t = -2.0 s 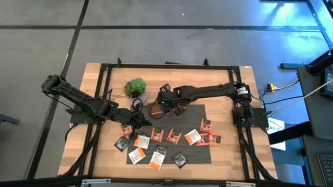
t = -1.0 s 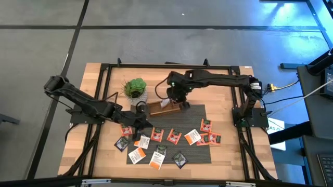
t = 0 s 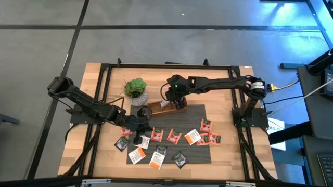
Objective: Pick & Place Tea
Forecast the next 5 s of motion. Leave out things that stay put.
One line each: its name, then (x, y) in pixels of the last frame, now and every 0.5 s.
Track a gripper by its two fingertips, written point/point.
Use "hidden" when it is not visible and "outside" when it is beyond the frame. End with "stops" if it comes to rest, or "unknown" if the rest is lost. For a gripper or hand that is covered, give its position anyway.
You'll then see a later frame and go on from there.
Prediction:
robot's left gripper: (153, 130)/(153, 131) (153, 130)/(153, 131) (153, 130)/(153, 131) (153, 130)/(153, 130) (153, 130)/(153, 130) (155, 128)/(155, 128) (156, 124)/(156, 124) (156, 115)/(156, 115) (157, 113)/(157, 113) (162, 124)/(162, 124) (164, 127)/(164, 127)
robot's right gripper: (167, 99)/(166, 96) (167, 101)/(166, 98) (167, 100)/(167, 97) (167, 95)/(167, 95) (178, 88)/(178, 87) (177, 81)/(178, 80) (182, 90)/(182, 89) (185, 97)/(185, 96) (188, 98)/(188, 97) (191, 112)/(191, 111) (198, 129)/(199, 128)

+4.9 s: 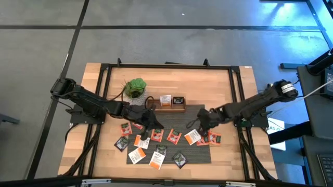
robot's left gripper: (164, 128)/(164, 128) (165, 126)/(165, 126) (165, 126)/(164, 126) (165, 125)/(165, 125) (165, 125)/(165, 125) (165, 125)/(165, 125) (166, 123)/(166, 123) (172, 127)/(172, 128) (180, 140)/(180, 141) (184, 143)/(184, 144) (182, 139)/(182, 139)
robot's right gripper: (199, 127)/(200, 126) (196, 130)/(198, 126) (195, 135)/(198, 132) (196, 135)/(197, 133) (196, 133)/(196, 133) (191, 131)/(191, 131) (186, 132)/(186, 132) (186, 133)/(187, 132) (186, 134)/(187, 129) (189, 131)/(191, 127) (190, 130)/(193, 126)

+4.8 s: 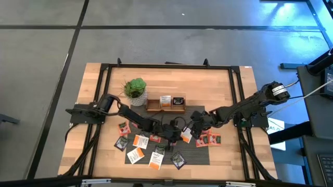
white and orange tea packet: (186, 135) (186, 135) (186, 134) (186, 133) (185, 133) (185, 133) (185, 132) (185, 131) (185, 131) (176, 116) (167, 101)
robot's left gripper: (183, 140)/(183, 140) (182, 138)/(182, 138) (182, 137)/(182, 137) (182, 137)/(182, 137) (181, 137)/(181, 137) (181, 137)/(181, 137) (181, 137)/(181, 137) (181, 137)/(181, 137) (181, 136)/(181, 136) (166, 131)/(166, 132) (156, 126)/(155, 126)
robot's right gripper: (191, 130)/(193, 126) (190, 133)/(193, 130) (190, 133)/(193, 130) (188, 133)/(190, 131) (184, 132)/(186, 130) (181, 128)/(183, 125) (183, 135)/(184, 131) (185, 133)/(186, 131) (185, 130)/(185, 130) (180, 115)/(180, 115) (172, 100)/(172, 100)

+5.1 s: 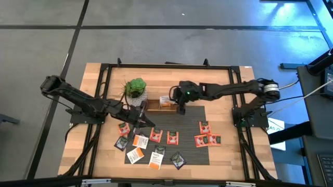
red tea packet: (173, 138) (173, 138) (173, 138) (173, 138) (173, 138) (173, 138) (173, 138) (173, 138) (173, 138) (172, 135) (170, 130)
robot's left gripper: (155, 125)/(155, 125) (155, 126)/(155, 126) (155, 127)/(155, 127) (155, 127)/(155, 127) (155, 133)/(155, 133) (162, 138)/(162, 138) (170, 144)/(170, 144) (169, 145)/(169, 145) (169, 144)/(169, 144) (169, 144)/(169, 144) (162, 143)/(162, 143)
robot's right gripper: (170, 100)/(170, 100) (167, 100)/(167, 100) (166, 100)/(166, 99) (166, 97)/(167, 93) (168, 111)/(168, 107) (171, 127)/(171, 123) (176, 130)/(177, 125) (177, 131)/(179, 126) (176, 135)/(178, 131) (177, 134)/(177, 134) (173, 127)/(173, 127)

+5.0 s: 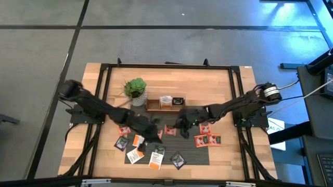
red tea packet: (170, 130) (158, 104) (154, 102) stops
red tea packet: (156, 135) (156, 135) (156, 135) (156, 135) (156, 135) (156, 135) (156, 135) (157, 134) (156, 129) (153, 106) (153, 100)
robot's left gripper: (162, 143)/(162, 143) (148, 126)/(148, 126) (145, 125)/(145, 125) (145, 125)/(145, 125) (149, 132)/(149, 133) (154, 139)/(154, 139) (152, 141)/(152, 141) (153, 139)/(153, 139) (151, 142)/(151, 142) (146, 138)/(146, 138) (143, 134)/(143, 134)
robot's right gripper: (173, 127)/(173, 127) (160, 102)/(160, 102) (156, 99)/(156, 99) (157, 99)/(157, 98) (155, 100)/(156, 96) (157, 127)/(158, 123) (160, 131)/(161, 128) (160, 133)/(161, 130) (161, 132)/(161, 131) (156, 111)/(156, 111) (158, 99)/(158, 99)

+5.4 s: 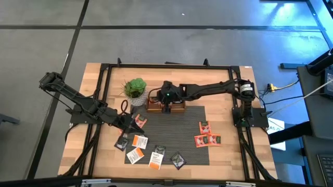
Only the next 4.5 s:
robot's left gripper: (144, 132)/(144, 132) (144, 133)/(144, 133) (147, 132)/(147, 132) (153, 134)/(153, 134) (166, 133)/(166, 133) (180, 133)/(180, 133) (175, 137)/(175, 137) (172, 138)/(172, 138) (172, 136)/(172, 136) (171, 135)/(171, 135)
robot's right gripper: (158, 99)/(158, 98) (157, 99)/(157, 98) (156, 98)/(156, 97) (162, 109)/(162, 106) (182, 121)/(182, 118) (195, 124)/(196, 122) (204, 122)/(206, 118) (207, 122)/(210, 118) (208, 123)/(210, 120) (210, 120)/(210, 120)

